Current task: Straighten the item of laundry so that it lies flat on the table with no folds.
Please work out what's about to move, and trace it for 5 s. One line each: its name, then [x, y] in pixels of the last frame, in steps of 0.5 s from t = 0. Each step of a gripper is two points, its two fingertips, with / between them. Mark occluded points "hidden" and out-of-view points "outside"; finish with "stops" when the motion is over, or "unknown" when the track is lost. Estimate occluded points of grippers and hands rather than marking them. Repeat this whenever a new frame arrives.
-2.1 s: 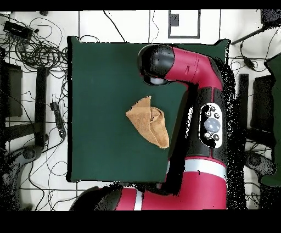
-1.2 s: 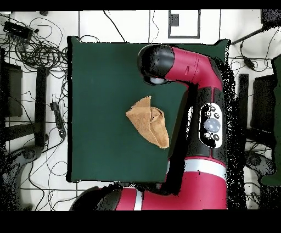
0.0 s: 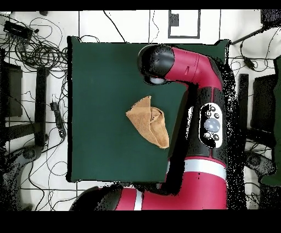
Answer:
gripper: [152, 70]/[162, 70] [154, 63]/[164, 63] [154, 57]/[165, 58] [155, 56]/[165, 57] [155, 63]/[166, 63] [159, 62]/[171, 63] [160, 61]/[172, 62] [160, 60]/[172, 61] [161, 57]/[173, 58] stops

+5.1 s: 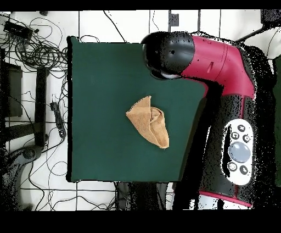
gripper: [164, 56]/[176, 57] [167, 55]/[179, 56] [166, 53]/[177, 54] [159, 58]/[170, 58] [168, 64]/[179, 65] [189, 67]/[199, 69] [189, 68]/[199, 70] [188, 67]/[197, 69] [189, 65]/[199, 67] [188, 65]/[197, 67] [174, 63]/[184, 64]

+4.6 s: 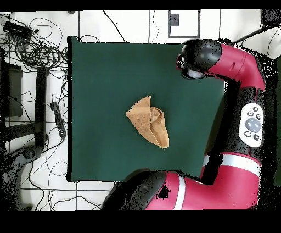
gripper: [186, 65]/[196, 67] [172, 63]/[181, 64] [162, 62]/[172, 62] [159, 62]/[169, 62] [156, 61]/[166, 61] [153, 61]/[163, 61] [150, 61]/[160, 61] [144, 61]/[154, 60] [146, 60]/[156, 60] [152, 56]/[162, 56] [157, 56]/[168, 56]

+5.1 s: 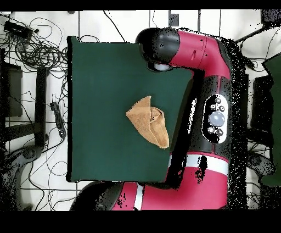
gripper: [157, 56]/[168, 56] [158, 57]/[168, 57] [160, 59]/[170, 59] [160, 59]/[170, 59] [160, 66]/[169, 67] [160, 73]/[169, 74] [160, 74]/[169, 75] [160, 74]/[169, 75] [156, 74]/[165, 74] [147, 74]/[156, 74] [147, 73]/[156, 73]

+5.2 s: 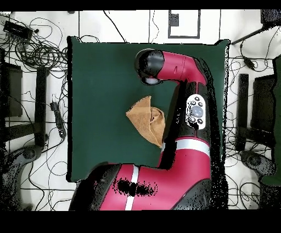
gripper: [148, 73]/[157, 73] [149, 73]/[158, 73] [149, 74]/[158, 74] [150, 80]/[159, 80] [153, 80]/[163, 81] [153, 81]/[163, 81] [154, 79]/[163, 80] [158, 75]/[167, 76] [166, 80]/[175, 81] [166, 84]/[174, 85] [165, 84]/[174, 85]

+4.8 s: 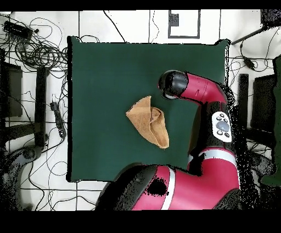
gripper: [165, 84]/[174, 85] [165, 84]/[173, 85] [165, 84]/[174, 85] [173, 84]/[182, 86] [181, 86]/[190, 88] [175, 83]/[183, 84] [163, 81]/[171, 81] [158, 80]/[166, 80] [154, 79]/[163, 79] [145, 78]/[154, 78] [145, 78]/[153, 78]

